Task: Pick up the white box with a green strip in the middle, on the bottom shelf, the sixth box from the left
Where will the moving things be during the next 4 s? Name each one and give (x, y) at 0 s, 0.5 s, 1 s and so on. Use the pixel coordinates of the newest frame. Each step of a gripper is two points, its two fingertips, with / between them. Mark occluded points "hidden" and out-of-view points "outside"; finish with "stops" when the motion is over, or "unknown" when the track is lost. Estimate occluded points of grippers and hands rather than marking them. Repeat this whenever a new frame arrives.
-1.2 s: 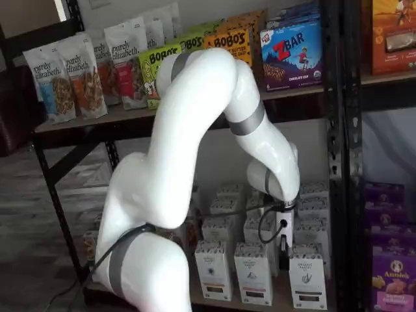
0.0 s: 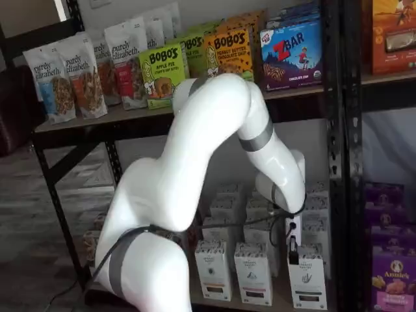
white box with green strip: (307, 278) (307, 278) (307, 278) (307, 278) (307, 279) (306, 280) (302, 289) (287, 300) (272, 304)
gripper: (294, 260)/(295, 237) (298, 261)/(298, 239) (301, 268)/(301, 246) (299, 268)/(299, 249) (300, 268)/(300, 250) (299, 269)/(299, 255) (297, 274)/(297, 259) (281, 292)/(281, 275) (256, 288)/(258, 270)

